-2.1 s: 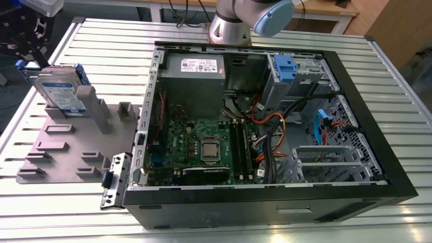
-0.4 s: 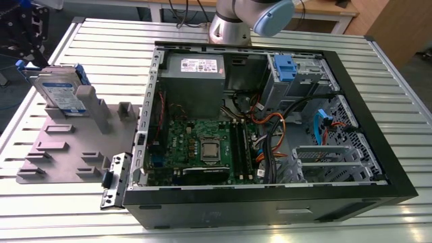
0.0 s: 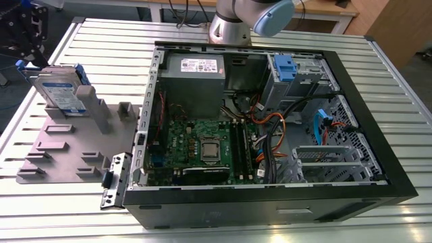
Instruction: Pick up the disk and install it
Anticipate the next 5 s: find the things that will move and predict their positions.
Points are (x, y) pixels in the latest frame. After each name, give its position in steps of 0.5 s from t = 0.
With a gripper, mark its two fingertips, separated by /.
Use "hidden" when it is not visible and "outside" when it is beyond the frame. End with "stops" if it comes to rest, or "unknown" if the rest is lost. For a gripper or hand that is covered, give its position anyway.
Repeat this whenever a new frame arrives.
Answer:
gripper: (49, 72)/(48, 72) (49, 72)/(49, 72) (49, 72)/(49, 72) (49, 72)/(49, 72) (50, 72)/(50, 72) (54, 72)/(53, 72) (55, 72)/(55, 72) (55, 72)/(54, 72) (57, 70)/(53, 74) (58, 69)/(52, 75) (60, 65)/(49, 78)

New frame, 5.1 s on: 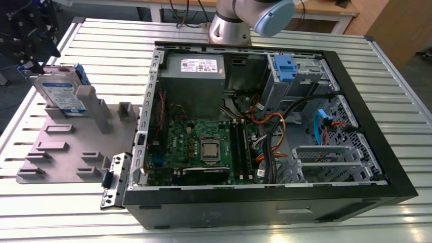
gripper: (60, 64)/(48, 79) (61, 62)/(46, 80) (60, 63)/(47, 80) (59, 63)/(48, 81) (58, 63)/(48, 81) (58, 64)/(48, 82) (58, 66)/(48, 84) (60, 68)/(51, 86) (63, 69)/(53, 87) (65, 72)/(56, 89) (66, 74)/(57, 91)

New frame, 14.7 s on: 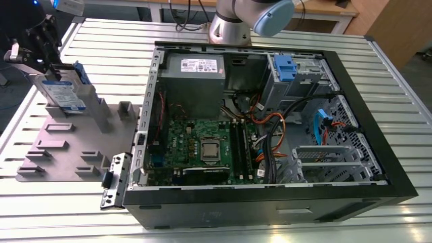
hard disk in blue caddy: (61, 86) (60, 85) (58, 81) (55, 74) (51, 68) (49, 64) (48, 62) (48, 62) (48, 62) (46, 60) (45, 57)
gripper: (65, 77)/(61, 86) (64, 76)/(60, 85) (61, 71)/(57, 79) (56, 62)/(51, 71) (52, 56)/(47, 64) (48, 50)/(43, 59) (48, 49)/(42, 58) (48, 49)/(42, 58) (48, 49)/(42, 58) (47, 47)/(41, 56) (44, 43)/(38, 52)

